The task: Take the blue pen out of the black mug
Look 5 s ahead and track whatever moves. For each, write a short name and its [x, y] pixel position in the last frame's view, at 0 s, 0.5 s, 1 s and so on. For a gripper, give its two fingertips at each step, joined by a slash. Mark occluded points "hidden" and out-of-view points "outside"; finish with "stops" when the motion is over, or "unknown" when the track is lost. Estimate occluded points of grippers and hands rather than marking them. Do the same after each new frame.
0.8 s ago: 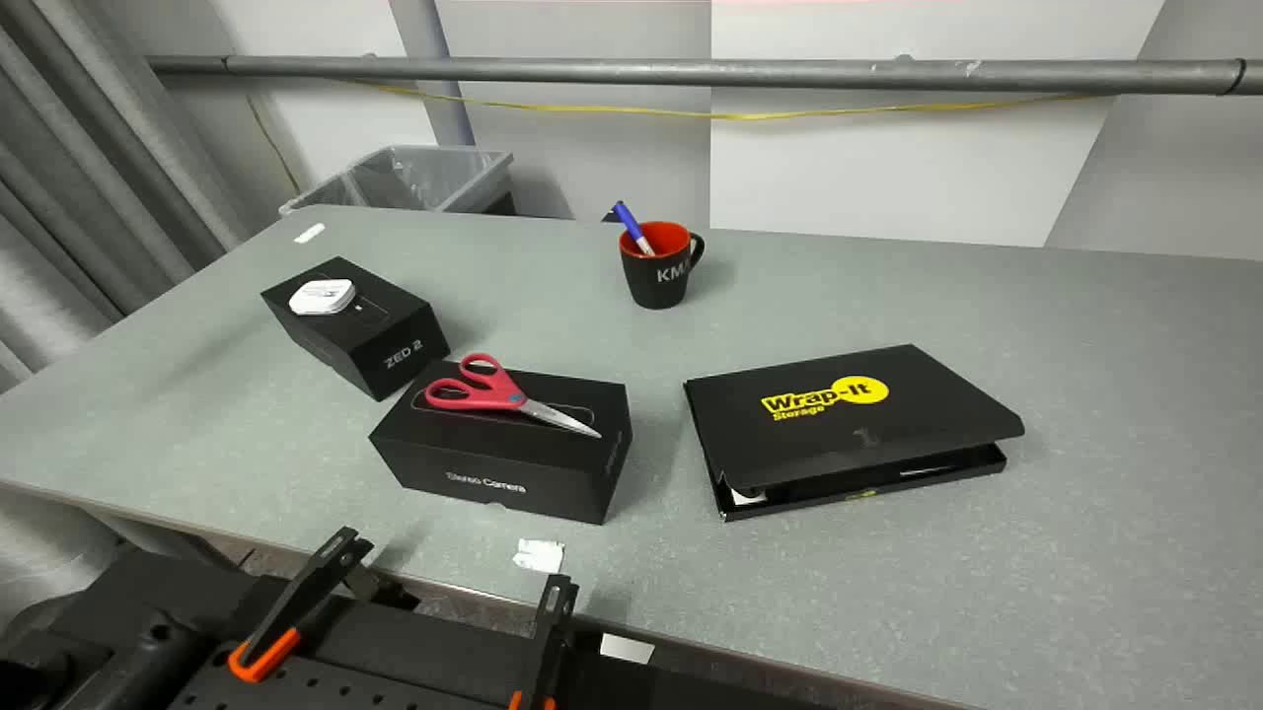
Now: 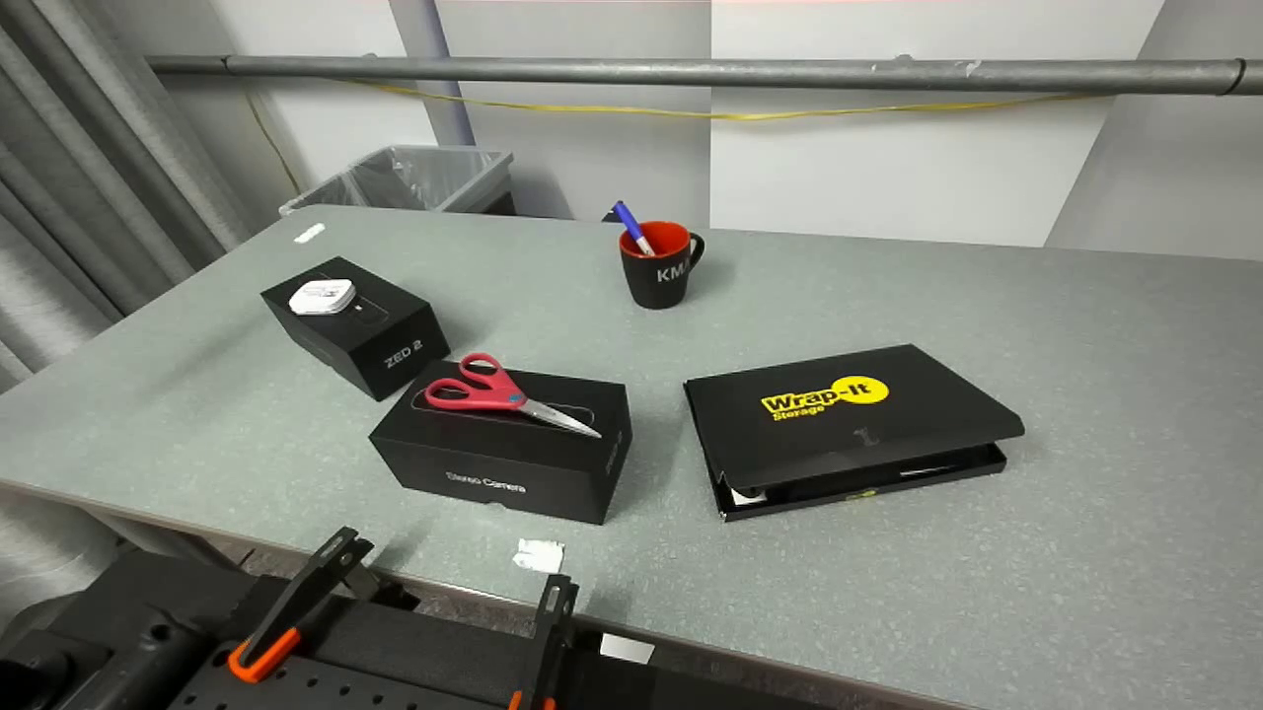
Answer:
gripper: outside [655, 18]/[547, 22] [665, 58]/[569, 62] [654, 111]/[567, 118] [663, 162]/[587, 173] [657, 167]/[581, 178] [649, 188]/[578, 200] [654, 200]/[585, 211] [653, 210]/[600, 218] [640, 214]/[626, 216] [651, 197]/[641, 199]

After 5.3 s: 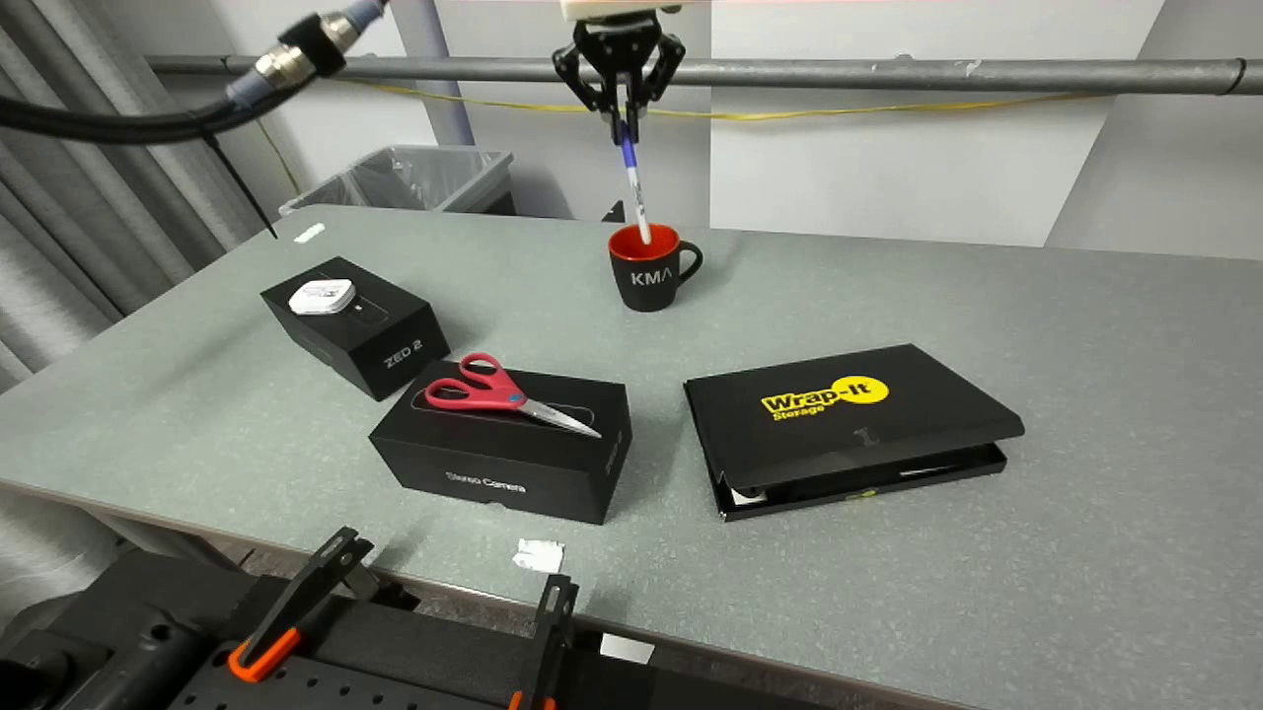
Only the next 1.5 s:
blue and white pen: [635, 185] [521, 224] [507, 308] [516, 322]
gripper: [634, 141]/[623, 144] [513, 164]/[501, 166] [499, 268]/[488, 270] [527, 261]/[495, 269]

